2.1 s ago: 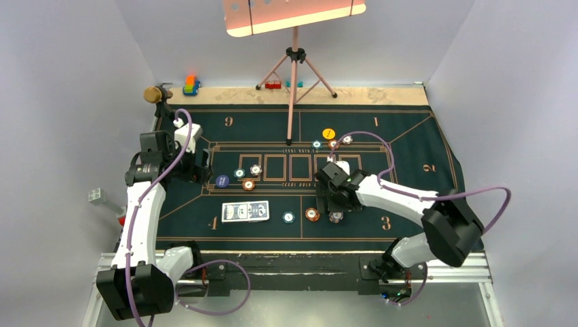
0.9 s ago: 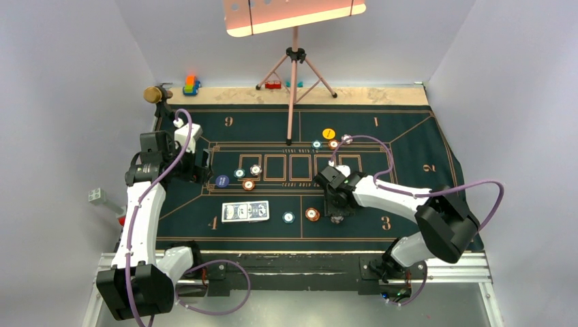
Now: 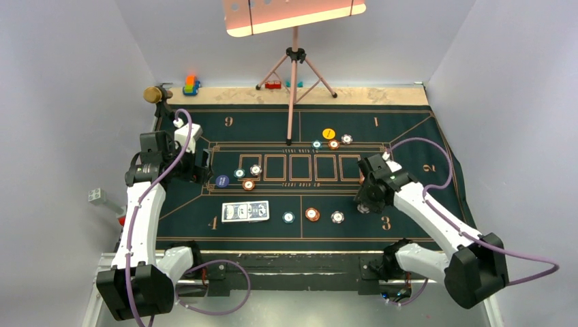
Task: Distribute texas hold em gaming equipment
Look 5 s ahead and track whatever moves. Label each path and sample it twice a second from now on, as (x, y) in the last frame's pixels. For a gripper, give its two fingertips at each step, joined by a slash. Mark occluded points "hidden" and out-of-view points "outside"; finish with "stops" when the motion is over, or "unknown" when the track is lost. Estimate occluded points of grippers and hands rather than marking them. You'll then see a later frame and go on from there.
pink and white poker chip: (364, 207) (381, 201) stops
left gripper: (207, 182)/(198, 182) (207, 182)/(198, 182) (207, 182)/(198, 182) (208, 182)/(199, 182) (210, 184)/(201, 184) (222, 192)/(217, 199) (234, 200)/(233, 215) (241, 202)/(242, 219) (245, 202)/(246, 219) stops
right gripper: (358, 203)/(370, 210) (376, 196)/(387, 205) (374, 196)/(388, 208) (373, 186)/(388, 199) (335, 172)/(342, 175) (321, 170)/(329, 177) (308, 168)/(317, 180) (308, 165)/(319, 178) (312, 161)/(324, 174) (314, 157)/(326, 169) (314, 156)/(326, 168)

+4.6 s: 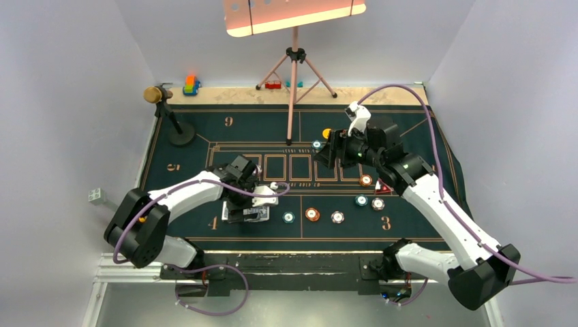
deck of blue-backed cards: (246, 211) (247, 210) (255, 193) (257, 187) stops
blue-backed playing card: (255, 210) (256, 210) (265, 190) (267, 185) stops
left gripper: (248, 202)/(250, 220) (248, 201)/(250, 218) (255, 185)/(258, 197) (256, 178)/(259, 190) (256, 175)/(259, 188) (256, 174)/(259, 187) (253, 175)/(257, 188) (250, 176)/(254, 189) (248, 177)/(252, 190) stops
right gripper: (314, 155)/(326, 168) (314, 156)/(326, 168) (299, 177)/(306, 184) (275, 171)/(278, 180) (270, 170)/(272, 180) (267, 171)/(270, 181) (264, 171)/(268, 181) (261, 172)/(266, 180) (259, 173)/(264, 181) stops

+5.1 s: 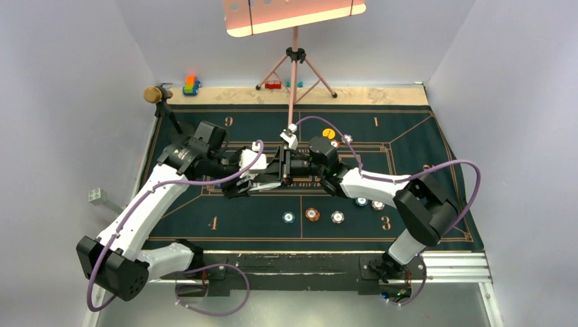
deck of blue-backed cards: (257, 184) (256, 191) (256, 191) (256, 192) (256, 192) (257, 192) (257, 192) (255, 194) (251, 197) stops
blue-backed playing card: (266, 182) (265, 189) (267, 187) (272, 187) (277, 185) (285, 182) (291, 176) (289, 157) hidden hidden hidden
left gripper: (246, 179)/(249, 191) (244, 185)/(248, 198) (245, 186)/(249, 199) (246, 187)/(250, 200) (246, 188)/(250, 201) (246, 188)/(250, 201) (246, 188)/(250, 201) (243, 190)/(248, 203) (238, 194)/(242, 208) stops
right gripper: (256, 175)/(262, 183) (260, 173)/(266, 182) (262, 184)/(266, 189) (267, 186)/(270, 189) (272, 184)/(275, 187) (281, 181)/(285, 183) (294, 173)/(297, 176) (291, 153)/(294, 156) (242, 166)/(246, 170) (227, 176)/(232, 179) (219, 172)/(230, 177)

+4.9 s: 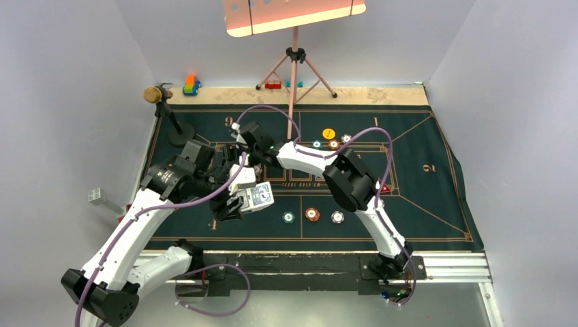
blue-backed playing card: (259, 195) (260, 194) (262, 193) (263, 191) (264, 187) (265, 181) (267, 177) (271, 173) (279, 165) (290, 153) (301, 140)
right gripper: (218, 172)/(228, 177) (231, 173)/(240, 180) (245, 173)/(252, 183) (256, 176)/(262, 188) (260, 179)/(264, 187) (264, 182)/(267, 186) (268, 182)/(271, 184) (274, 178)/(277, 180) (283, 169)/(286, 172) (295, 155)/(298, 158) (307, 141)/(309, 145)

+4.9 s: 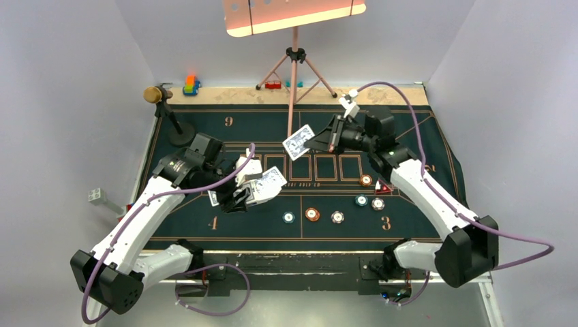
blue-backed playing card: (299, 142) (313, 130) (324, 121) (326, 126) (324, 130) (324, 130) (324, 130) (324, 130) (324, 130) hidden (324, 130)
blue-backed playing card: (270, 182) (269, 181) (268, 181) (268, 181) (268, 181) (268, 183) (268, 185) (267, 184) (268, 179) (273, 175) (278, 169)
right gripper: (305, 143)/(308, 146) (318, 130)/(320, 133) (326, 120)/(329, 123) (328, 120)/(334, 124) (329, 114)/(345, 123) (294, 145)/(306, 154) (259, 175)/(267, 184) (260, 182)/(265, 187) (268, 179)/(271, 183) (275, 173)/(278, 176) (280, 165)/(283, 168)

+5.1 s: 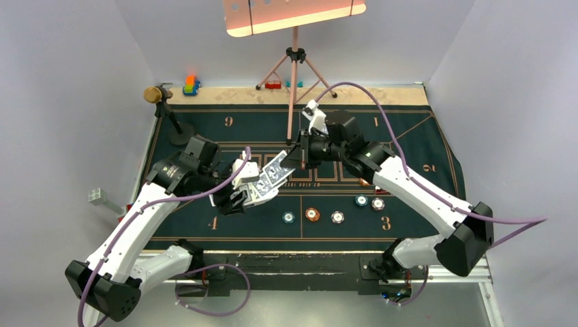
blue-backed playing card: (279, 167) (306, 163) (330, 181) (338, 191) stops
blue-backed playing card: (268, 182) (269, 181) (269, 183) (268, 183) (268, 183) (268, 183) (268, 184) (272, 177) (280, 165) (280, 150) hidden
right gripper: (281, 163)/(284, 166) (308, 158)/(311, 162) (333, 176)/(336, 180) (342, 184)/(348, 189) (324, 174)/(332, 181) (294, 159)/(301, 169) (276, 171)/(281, 178) (273, 169)/(276, 174) (282, 155)/(285, 159) (272, 147)/(275, 150) (237, 166)/(242, 171)

